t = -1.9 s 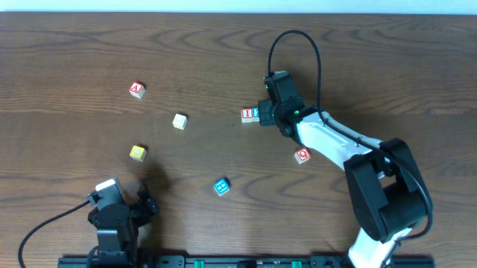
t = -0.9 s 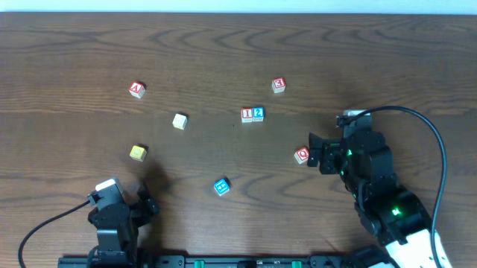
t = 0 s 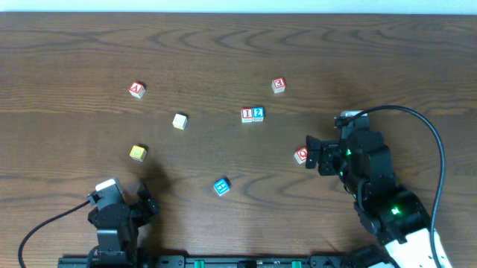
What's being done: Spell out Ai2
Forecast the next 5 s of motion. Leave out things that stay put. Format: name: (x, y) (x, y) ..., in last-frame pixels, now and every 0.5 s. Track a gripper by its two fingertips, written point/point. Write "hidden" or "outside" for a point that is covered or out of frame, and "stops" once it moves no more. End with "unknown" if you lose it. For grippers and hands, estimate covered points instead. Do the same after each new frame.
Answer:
robot's left gripper: (108, 196)/(142, 183) (109, 185)/(141, 171) (96, 161)/(133, 148) (100, 112)/(137, 104) (86, 62)/(123, 57) (112, 75)/(143, 83) (118, 73)/(146, 88) (116, 69)/(144, 84) (117, 68)/(145, 83) (121, 74)/(147, 89) (121, 75)/(147, 90)

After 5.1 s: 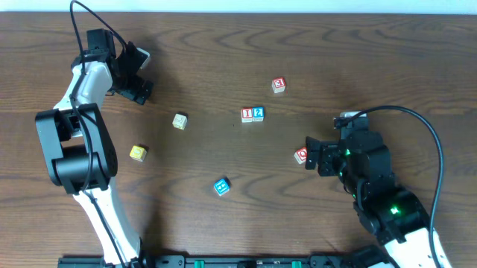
robot's left gripper: (121, 74)/(147, 90) (125, 75)/(142, 86) (126, 76)/(141, 85) (128, 75)/(143, 84) (129, 76)/(143, 84) (131, 79)/(141, 85) (131, 75)/(141, 80) (137, 59)/(149, 64) (123, 69)/(142, 74) (122, 75)/(141, 79) (127, 83)/(145, 87)

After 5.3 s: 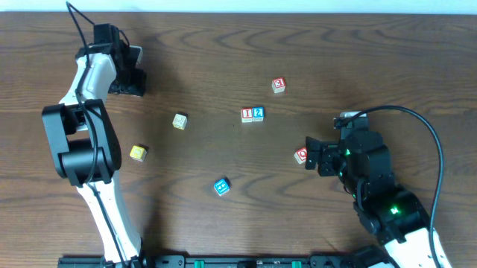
robot's left gripper: (124, 83)/(141, 86) (124, 84)/(138, 86) (127, 85)/(136, 87) (134, 86)/(142, 87) (163, 65)/(171, 67) (210, 73)/(219, 75) (225, 84)/(233, 86) (233, 98)/(241, 99) (230, 106)/(238, 106) (229, 109)/(237, 109) (229, 111)/(237, 111)

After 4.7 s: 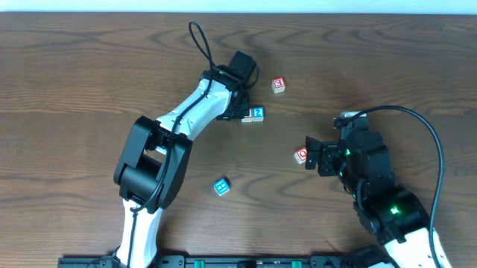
robot's left gripper: (229, 111)/(237, 111) (229, 112)/(237, 112) (230, 112)/(238, 112) (228, 113)/(240, 112) (228, 112)/(240, 112) (226, 108)/(238, 108) (226, 104)/(238, 104) (225, 96)/(226, 96) (228, 98)/(229, 98) (231, 101)/(231, 101) (233, 103)/(233, 103)

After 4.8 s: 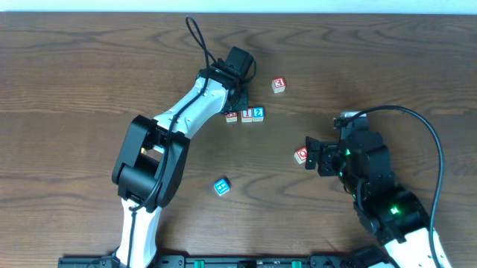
robot's left gripper: (232, 102)/(233, 102) (233, 103)/(233, 103) (225, 99)/(225, 99) (222, 104)/(223, 104) (224, 106)/(225, 106) (226, 107)/(226, 107) (227, 108)/(228, 107) (229, 107)/(230, 107) (228, 109)/(229, 109) stops

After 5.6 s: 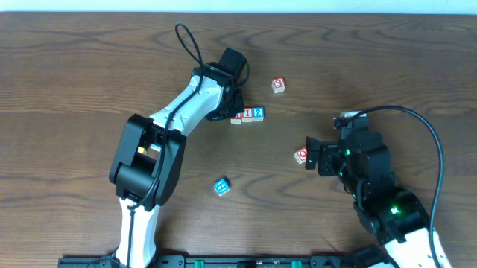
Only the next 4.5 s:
robot's left gripper: (229, 111)/(230, 111) (213, 105)/(214, 105) (169, 60)/(183, 59) (80, 117)/(136, 115) (41, 166)/(98, 153) (48, 193)/(95, 174) (87, 170)/(123, 155) (98, 173)/(129, 157) (102, 183)/(133, 167) (106, 183)/(138, 170)

